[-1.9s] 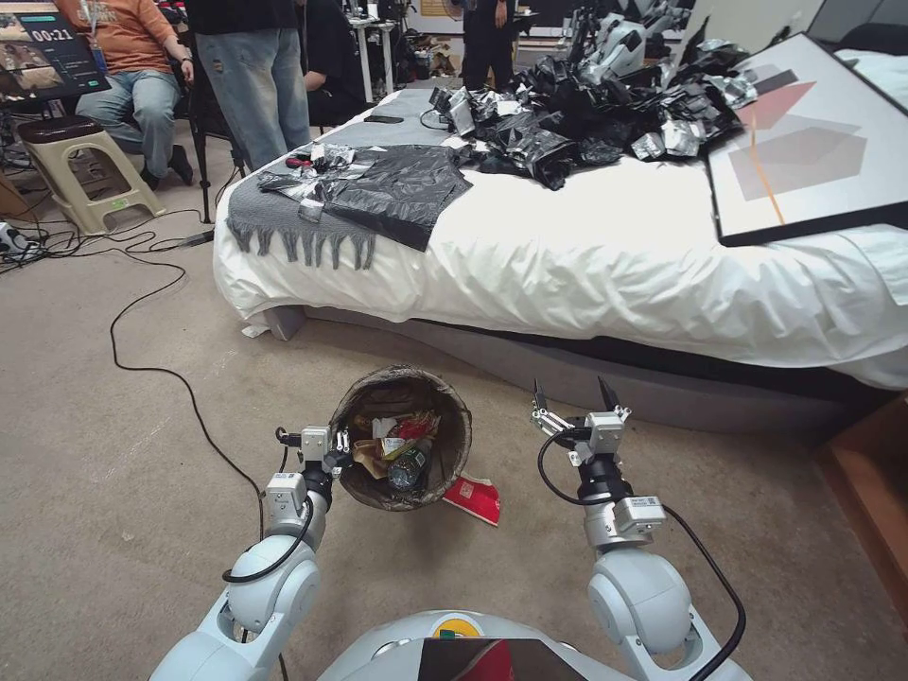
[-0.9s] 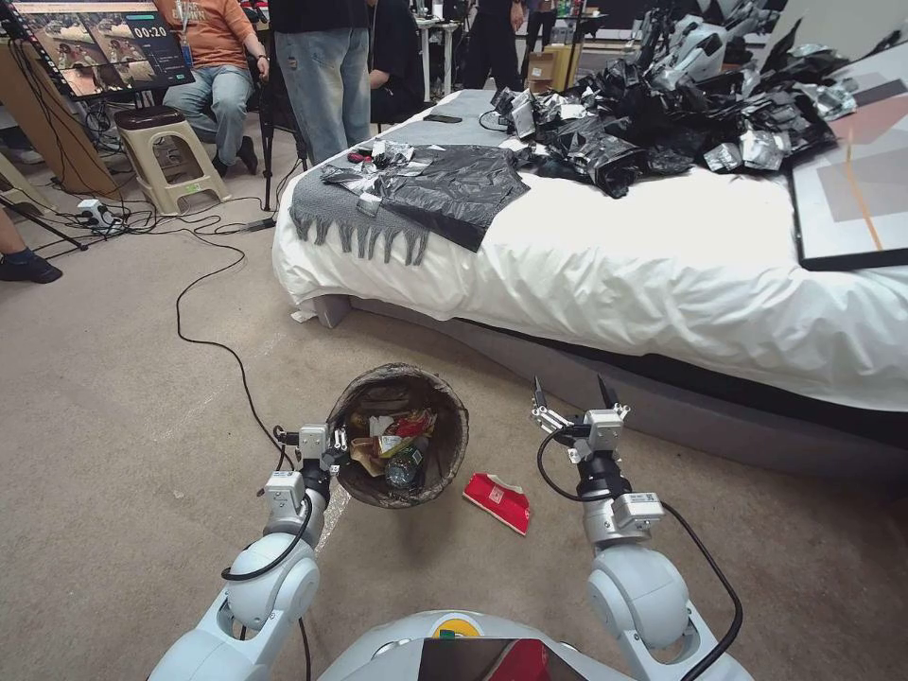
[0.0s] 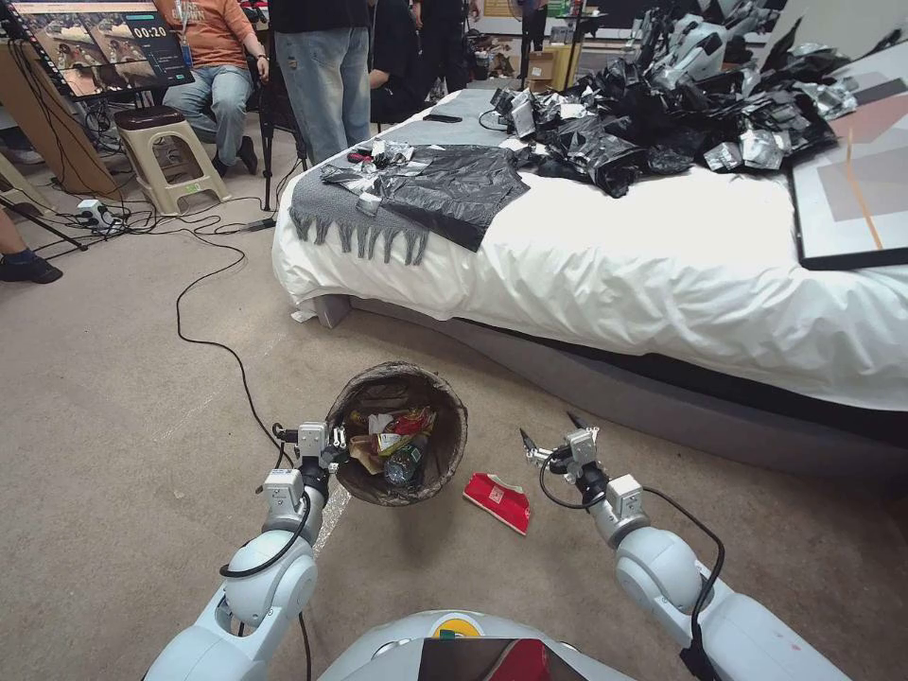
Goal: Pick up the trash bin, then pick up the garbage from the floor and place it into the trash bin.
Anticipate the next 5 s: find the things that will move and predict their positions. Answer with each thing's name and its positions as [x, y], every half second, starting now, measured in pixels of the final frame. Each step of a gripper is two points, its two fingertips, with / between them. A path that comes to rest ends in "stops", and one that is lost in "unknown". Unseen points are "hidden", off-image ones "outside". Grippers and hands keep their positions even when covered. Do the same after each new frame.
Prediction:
trash bin with dark liner: [397, 433] [397, 433] [397, 433] [397, 433] [397, 432] [396, 431] [397, 430] [397, 429] [401, 431] [409, 439] [424, 450]
flattened red paper carton: [498, 502] [498, 502] [498, 502] [498, 502] [497, 501] [492, 497] [487, 491] [495, 479] [519, 434] [563, 347] [521, 291]
robot's left gripper: [344, 406]/[346, 406] [343, 406]/[345, 406] [343, 405]/[345, 405] [343, 406]/[345, 406] [343, 405]/[345, 405] [342, 404]/[344, 404] [343, 403]/[345, 403] [343, 402]/[345, 402] [348, 403]/[350, 403] [356, 410]/[358, 410] [374, 418]/[376, 418]
robot's right gripper: [566, 411]/[521, 427] [540, 434]/[504, 458] [526, 449]/[493, 477] [524, 459]/[494, 487] [523, 463]/[494, 490] [507, 464]/[482, 487] [493, 466]/[483, 475] [492, 462]/[492, 462] [524, 409]/[524, 409] [580, 321]/[580, 321] [547, 247]/[547, 247]

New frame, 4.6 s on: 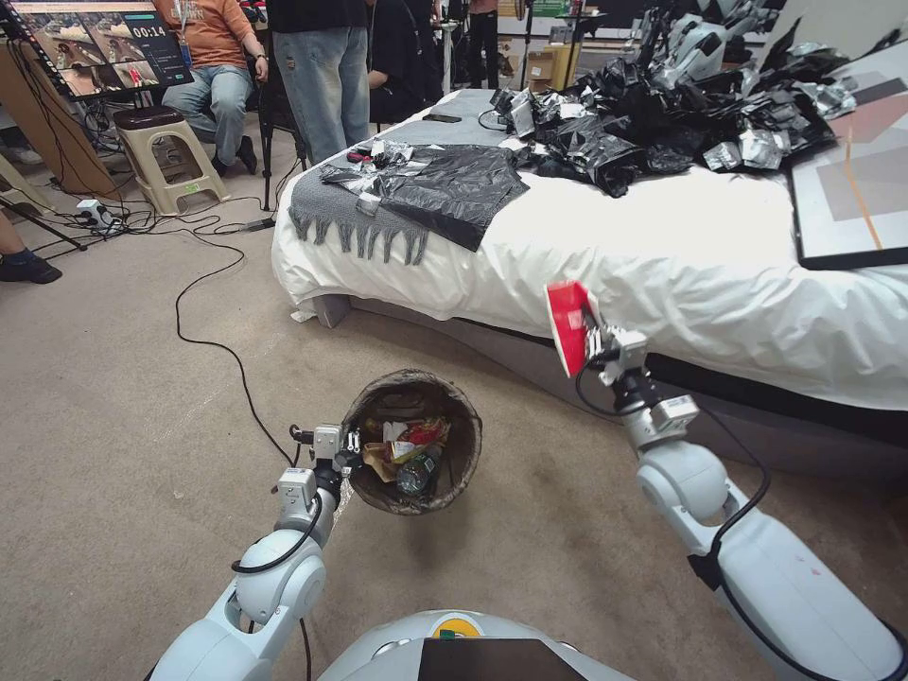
trash bin with dark liner: [411, 441] [427, 453] [427, 451] [427, 447] [424, 444] [421, 442] [419, 439] [415, 434] [410, 432] [406, 429] [401, 426]
flattened red paper carton: [573, 328] [508, 282] [433, 369] [417, 410] [419, 424] [431, 424] [437, 422] [432, 417] [428, 414] [423, 411] [418, 407]
robot's left gripper: [360, 412]/[362, 412] [375, 418]/[377, 418] [378, 416]/[380, 416] [376, 412]/[378, 412] [375, 408]/[377, 409] [374, 407]/[376, 407] [373, 408]/[375, 408] [363, 403]/[365, 404] [355, 402]/[357, 402] [350, 401]/[352, 401] [348, 399]/[350, 399]
robot's right gripper: [587, 300]/[587, 300] [542, 249]/[542, 249] [479, 292]/[478, 292] [420, 383]/[420, 383] [425, 390]/[422, 392] [441, 375]/[412, 397] [462, 345]/[413, 378] [565, 292]/[506, 308] [617, 338]/[552, 348] [615, 348]/[551, 357] [610, 348]/[546, 355]

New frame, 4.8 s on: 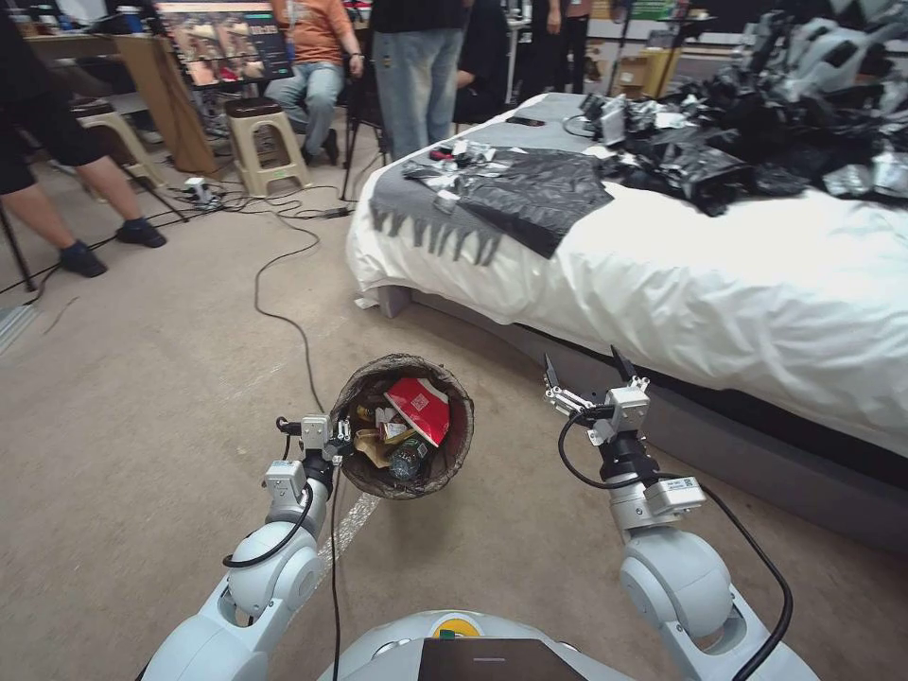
trash bin with dark liner: [403, 427] [399, 424] [399, 423] [399, 423] [401, 422] [408, 423] [433, 431] [434, 434] [424, 435] [428, 437] [433, 440]
flattened red paper carton: [420, 409] [416, 406] [416, 405] [416, 404] [419, 404] [427, 406] [454, 419] [457, 427] [446, 430] [449, 433] [451, 436]
robot's left gripper: [349, 400]/[351, 400] [344, 398]/[346, 398] [342, 397]/[344, 396] [343, 397]/[345, 397] [343, 396]/[345, 396] [346, 395]/[348, 395] [375, 402]/[377, 402] [386, 417]/[388, 417] [376, 420]/[378, 420] [383, 422]/[385, 422] [388, 423]/[390, 423]
robot's right gripper: [612, 347]/[548, 355] [606, 348]/[543, 356] [604, 350]/[541, 358] [604, 352]/[541, 360] [604, 351]/[541, 359] [604, 350]/[541, 357] [609, 350]/[546, 356] [601, 352]/[539, 357] [584, 351]/[523, 358] stops

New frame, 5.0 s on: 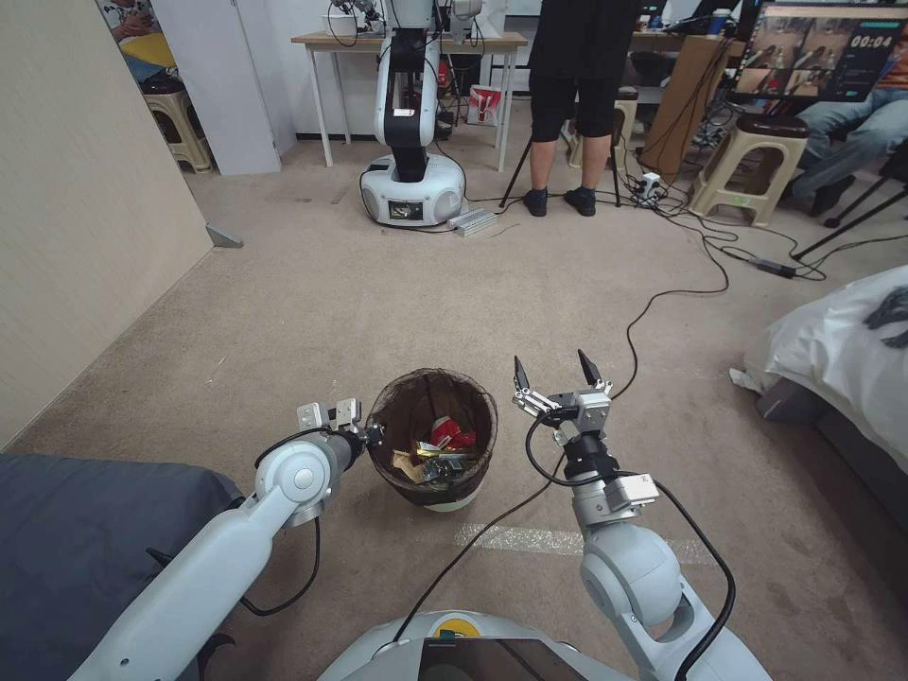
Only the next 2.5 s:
robot's left gripper: [388, 423]/[390, 423] [390, 425]/[392, 425] [384, 426]/[401, 422] [373, 392]/[413, 385] [305, 354]/[360, 353] [295, 400]/[351, 397]
robot's right gripper: [578, 351]/[518, 357] [577, 351]/[517, 357] [577, 353]/[517, 358] [577, 350]/[517, 355] [614, 363]/[552, 360] [622, 387]/[560, 383]

